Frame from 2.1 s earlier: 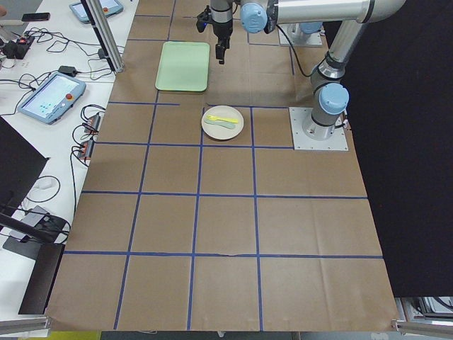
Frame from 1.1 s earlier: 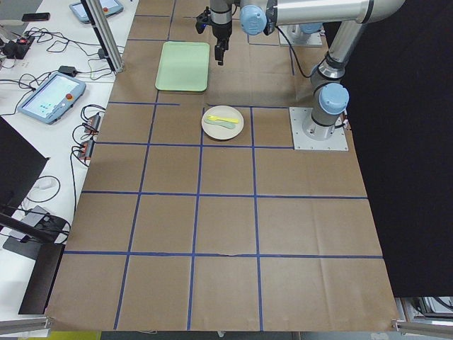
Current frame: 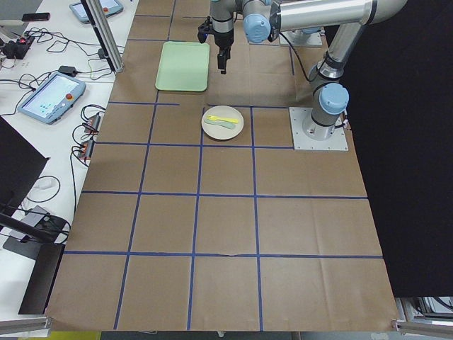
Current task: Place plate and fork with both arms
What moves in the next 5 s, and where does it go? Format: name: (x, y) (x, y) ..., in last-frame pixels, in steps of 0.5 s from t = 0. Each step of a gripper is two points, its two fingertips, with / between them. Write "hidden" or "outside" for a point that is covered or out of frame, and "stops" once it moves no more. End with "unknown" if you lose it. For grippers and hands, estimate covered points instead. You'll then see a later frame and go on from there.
white round plate: (222, 123) (222, 123) (222, 123) (222, 123) (222, 123) (222, 123) (222, 123) (224, 123) (221, 119) (214, 109) (204, 89)
robot's left gripper: (224, 74)/(228, 60) (227, 83)/(230, 68) (230, 108)/(235, 93) (232, 132)/(235, 116) (229, 141)/(231, 125) (224, 143)/(226, 128) (223, 144)/(225, 131) (224, 143)/(224, 139) (223, 139)/(223, 139) (217, 125)/(217, 124) (207, 102)/(207, 102)

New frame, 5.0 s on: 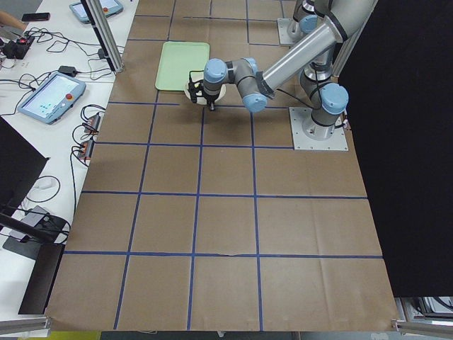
white round plate: (205, 90) (191, 76) (185, 69) (184, 66) stops
robot's left gripper: (208, 104)/(208, 103) (194, 87)/(194, 87) (184, 79)/(184, 78) (183, 78)/(183, 77) (189, 76)/(188, 65) (207, 69)/(207, 55) (220, 60)/(220, 46) (219, 62)/(221, 48) (219, 62)/(221, 49) (220, 65)/(221, 51) (224, 71)/(224, 57)
robot's right gripper: outside outside outside outside outside outside outside outside (189, 20)/(191, 10) (181, 44)/(183, 34) (180, 53)/(182, 45)

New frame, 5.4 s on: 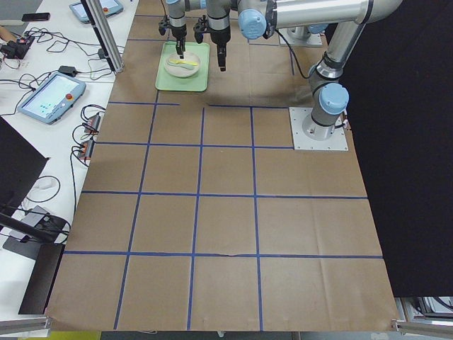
yellow plastic fork: (183, 62) (183, 62) (183, 62) (183, 62) (184, 62) (184, 59) (184, 55) (184, 48) (185, 41) stops
robot's right gripper: (181, 59)/(183, 53) (182, 62)/(184, 56) (183, 64)/(184, 58) (183, 65)/(185, 59) (183, 66)/(185, 61) (184, 65)/(184, 63) (183, 60)/(184, 58) (185, 47)/(185, 46) (186, 41)/(186, 39) (186, 50)/(186, 48) (184, 50)/(185, 48)

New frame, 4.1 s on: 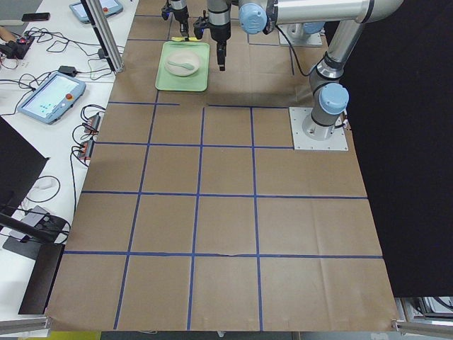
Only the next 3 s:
robot's right gripper: (186, 42)/(187, 41) (185, 51)/(185, 49) (183, 50)/(184, 45) (187, 33)/(188, 24) (203, 5)/outside outside outside

